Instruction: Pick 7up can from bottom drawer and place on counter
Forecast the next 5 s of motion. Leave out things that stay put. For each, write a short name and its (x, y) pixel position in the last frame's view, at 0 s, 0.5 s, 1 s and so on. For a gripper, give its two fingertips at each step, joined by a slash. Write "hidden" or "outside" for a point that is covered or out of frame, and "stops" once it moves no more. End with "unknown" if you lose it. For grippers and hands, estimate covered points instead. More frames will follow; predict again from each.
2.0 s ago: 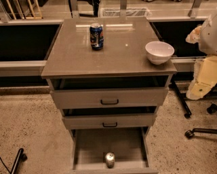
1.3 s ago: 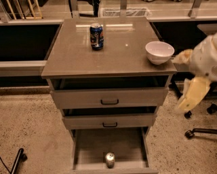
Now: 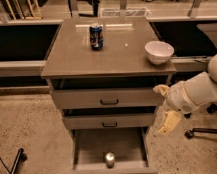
robot gripper: (154, 89)/(161, 133) (146, 111)/(148, 152) (140, 119)/(141, 158) (135, 120)/(137, 158) (130, 125)/(132, 163) (126, 130)/(127, 167) (123, 134)/(124, 169) (119, 138)/(119, 171) (116, 142)/(115, 171) (111, 147)/(109, 169) (108, 150)/(106, 169)

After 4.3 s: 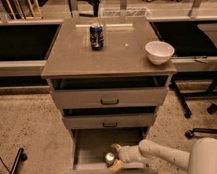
silver 7up can: (110, 160) (110, 160) (110, 160) (110, 160) (110, 157) (111, 151) (114, 142) (115, 136) (113, 132) (100, 122) (86, 111)
robot gripper: (112, 145)/(110, 170) (109, 149)/(107, 169) (108, 151)/(106, 169) (107, 153)/(106, 166) (107, 151)/(106, 162) (108, 144)/(108, 156) (110, 135)/(111, 148) (110, 129)/(112, 142) (108, 125)/(111, 139) (92, 115)/(98, 131) (76, 105)/(85, 123)

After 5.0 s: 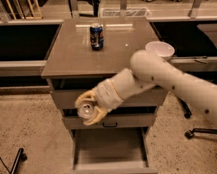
silver 7up can: (86, 111) (78, 102) (70, 92) (66, 85) (61, 79) (57, 77) (41, 68) (31, 53) (45, 39) (58, 31) (60, 32)
robot gripper: (76, 105)/(85, 123) (67, 94)/(76, 112) (59, 84)/(66, 101) (55, 77)/(62, 92) (51, 70)/(58, 84) (46, 69)/(53, 83) (28, 59)/(39, 73) (16, 42)/(28, 57) (31, 27)/(38, 43) (46, 19)/(48, 35) (48, 20)/(50, 35)

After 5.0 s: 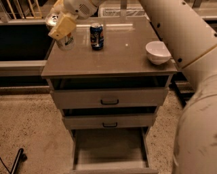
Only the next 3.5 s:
silver 7up can: (60, 32) (75, 39) (91, 46) (97, 46) (104, 46) (109, 46) (110, 50) (111, 53)
robot gripper: (48, 20)/(50, 35) (65, 27)/(65, 39) (82, 33)/(80, 42) (90, 34)/(87, 42) (97, 35)/(94, 43) (102, 36)/(98, 44) (103, 39)/(100, 51) (103, 41)/(100, 58)

